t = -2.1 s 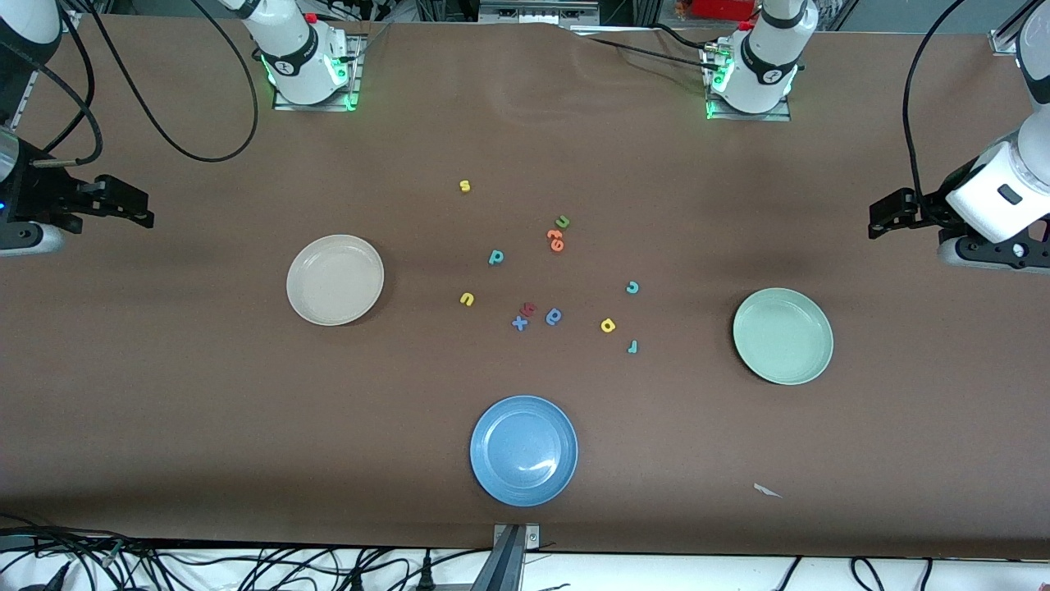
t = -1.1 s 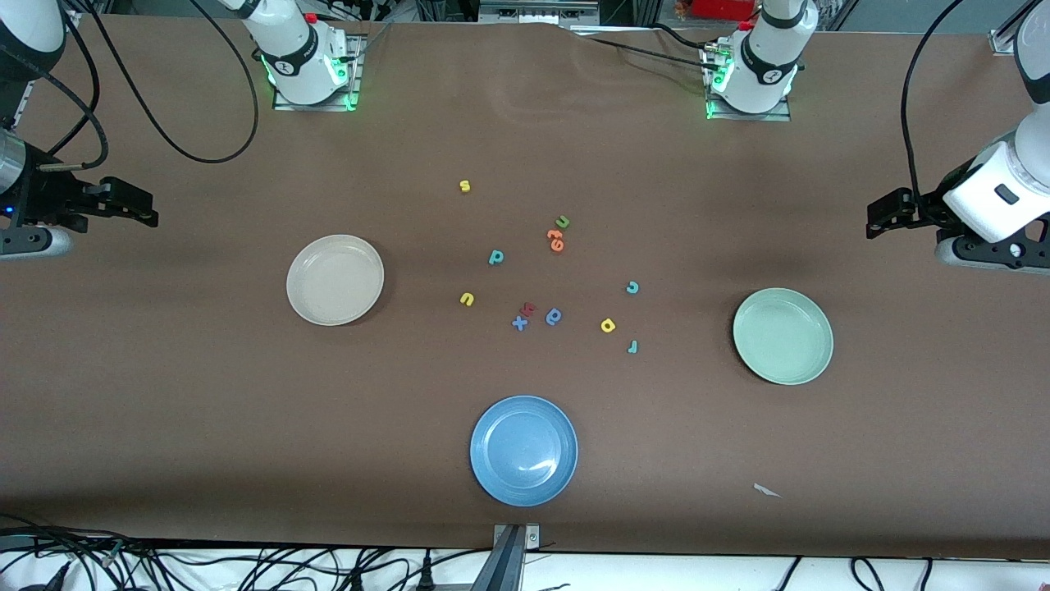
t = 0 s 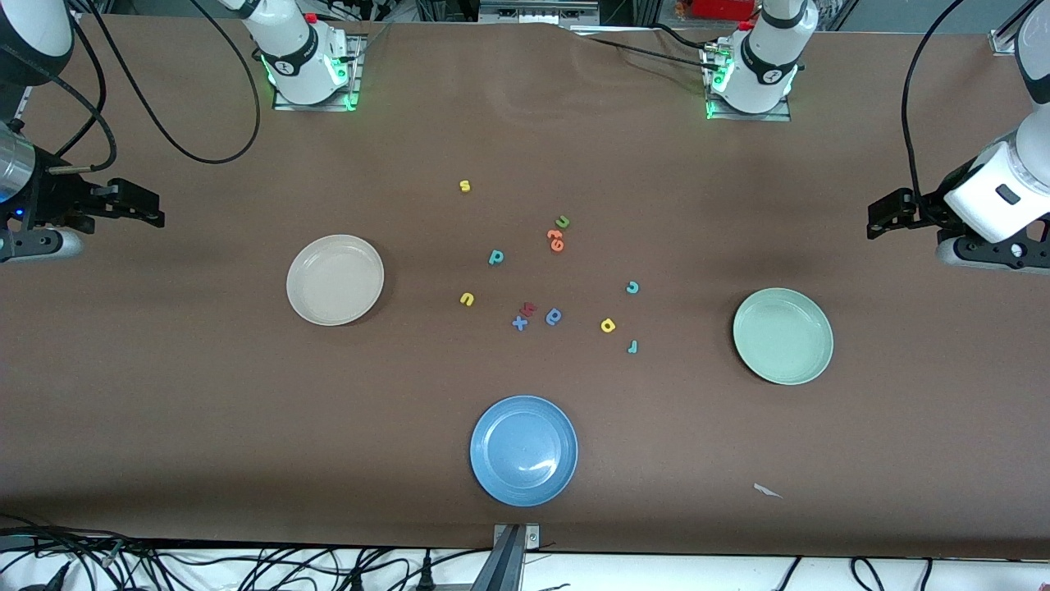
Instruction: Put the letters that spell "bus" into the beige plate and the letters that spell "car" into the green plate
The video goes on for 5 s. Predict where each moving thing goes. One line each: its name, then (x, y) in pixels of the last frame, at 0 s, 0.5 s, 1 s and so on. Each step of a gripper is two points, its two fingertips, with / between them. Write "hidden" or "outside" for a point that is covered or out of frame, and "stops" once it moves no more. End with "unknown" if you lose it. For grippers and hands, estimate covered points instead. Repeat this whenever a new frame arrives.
robot's left gripper: (871, 232)/(936, 239) (871, 232)/(936, 239) (871, 232)/(936, 239) (871, 232)/(936, 239) (871, 232)/(936, 239) (873, 233)/(938, 239) (874, 233)/(939, 239) (876, 233)/(941, 238) (844, 249)/(905, 251) (717, 290)/(768, 293) (638, 296)/(684, 296)
robot's right gripper: (98, 228)/(161, 222) (106, 233)/(168, 227) (104, 234)/(166, 228) (109, 242)/(169, 237) (106, 245)/(166, 240) (107, 246)/(167, 241) (108, 246)/(167, 242) (132, 248)/(190, 241) (228, 251)/(282, 251) (342, 235)/(390, 240) (407, 212)/(453, 211)

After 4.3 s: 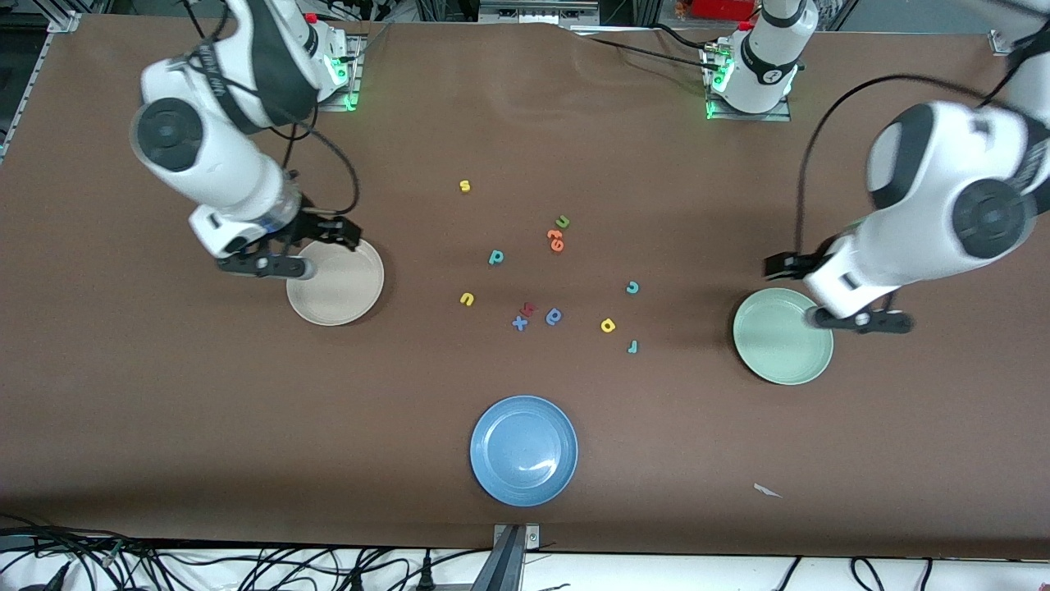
robot's left gripper: (771, 274)/(827, 278) (662, 297)/(710, 297) (619, 289)/(662, 290) (606, 282)/(644, 283) (614, 286)/(646, 288) (619, 284)/(642, 285) (623, 284)/(637, 285) (625, 285)/(635, 286) (626, 289)/(638, 290) stops
robot's right gripper: (301, 243)/(351, 247) (383, 220)/(430, 222) (432, 213)/(477, 211) (442, 209)/(483, 206) (444, 195)/(484, 190) (442, 192)/(481, 186) (442, 191)/(477, 186) (446, 189)/(479, 184) (454, 191)/(476, 188) stops

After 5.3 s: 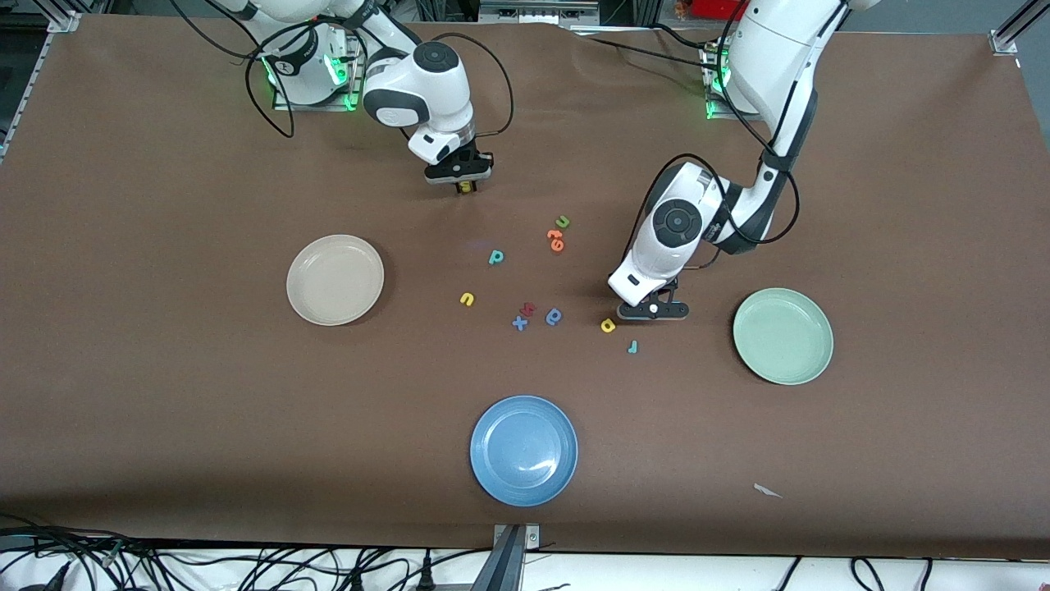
robot's left gripper: (630, 295)/(640, 295) (676, 309)/(687, 310) (779, 329)/(791, 332) (740, 330)/(775, 334) (639, 338)/(683, 330) (623, 351)/(663, 340) (623, 349)/(652, 341) (624, 347)/(642, 341) (627, 345)/(637, 342) (629, 345)/(635, 343) (635, 350)/(640, 348)

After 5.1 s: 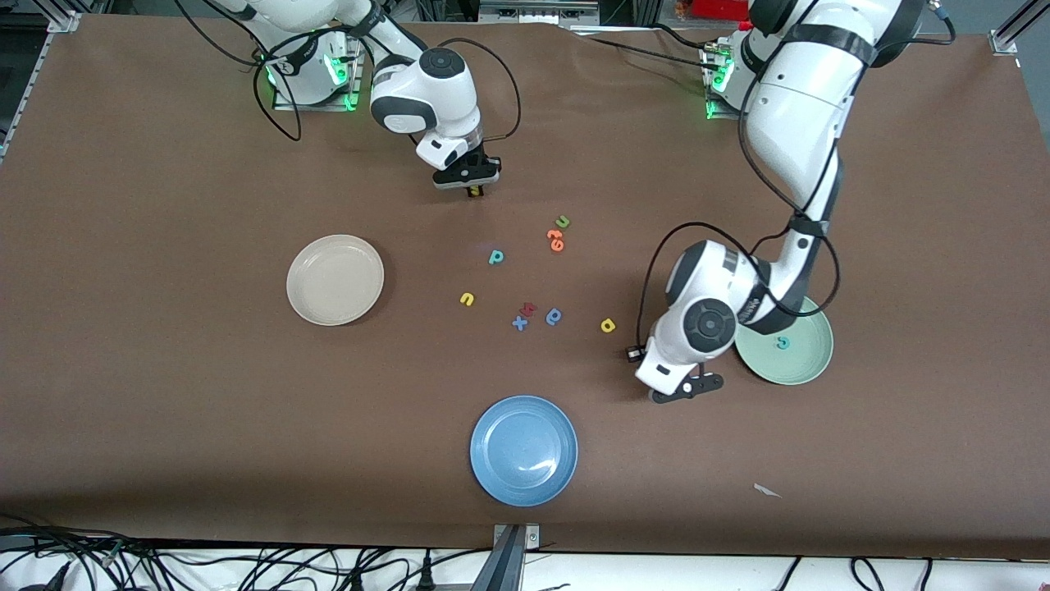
yellow letter s: (474, 190) (464, 203) hidden hidden hidden (358, 287) hidden hidden hidden (367, 289) (367, 289)
robot's left gripper: (647, 352)/(652, 350) (735, 346)/(741, 346) (762, 334)/(768, 335) (757, 332)/(773, 334) (658, 326)/(701, 321) (599, 326)/(638, 311) (598, 332)/(633, 316) (597, 328)/(621, 316) (598, 327)/(614, 319) (602, 328)/(614, 322) (649, 336)/(662, 332)
robot's right gripper: (472, 195)/(481, 194) (462, 210)/(471, 209) (420, 216)/(429, 216) (356, 235)/(367, 234) (316, 260)/(326, 259) (314, 287)/(341, 284) (336, 290)/(372, 292) (410, 301)/(444, 308) (444, 311)/(476, 321) (448, 305)/(478, 314) (452, 299)/(481, 308)

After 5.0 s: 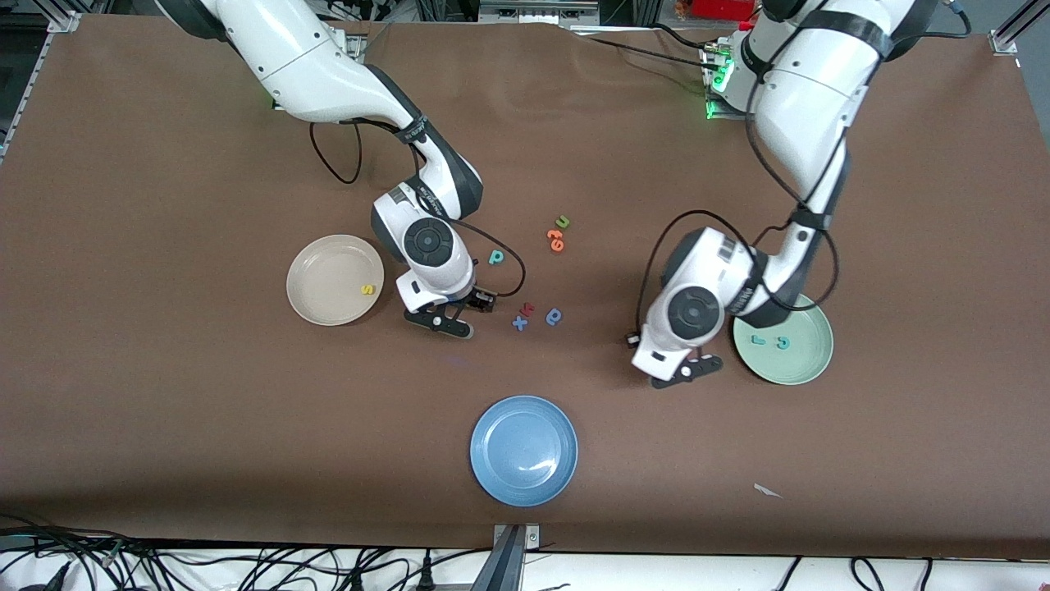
robot's left gripper: (648, 336)/(661, 332) (732, 335)/(746, 336) (763, 333)/(793, 342) (769, 337)/(818, 345) (806, 313)/(860, 318) (854, 299)/(911, 299) (894, 272)/(954, 267) (897, 237)/(961, 235) (863, 207)/(930, 211) (890, 211)/(956, 213) (910, 212)/(976, 212)
robot's right gripper: (452, 299)/(481, 308) (459, 298)/(481, 305) (462, 301)/(474, 304) (434, 302)/(445, 305) (346, 288)/(358, 289) (329, 277)/(363, 278) (387, 267)/(427, 272) (453, 256)/(492, 264) (477, 259)/(513, 268) (481, 262)/(510, 269) (488, 262)/(508, 267)

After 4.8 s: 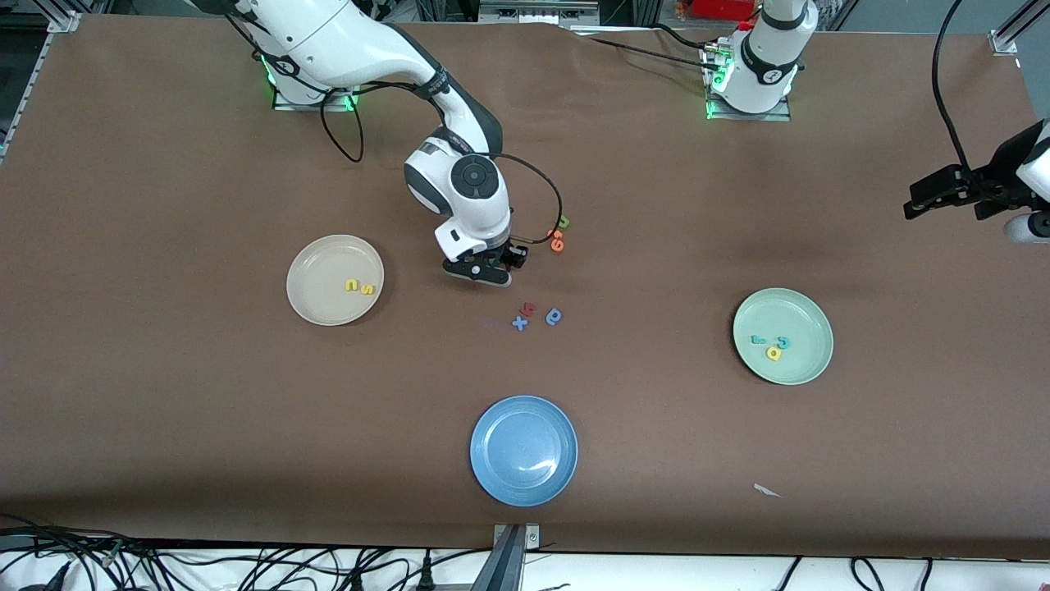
robot's right gripper: (484, 263)/(508, 268) (497, 263)/(502, 264) (494, 265)/(503, 267) (497, 254)/(521, 259) (499, 255)/(522, 260) (501, 270)/(524, 276) (506, 267)/(528, 273) (509, 267)/(527, 272) (512, 269)/(524, 272) (493, 275)/(506, 278) (393, 291)/(407, 293)

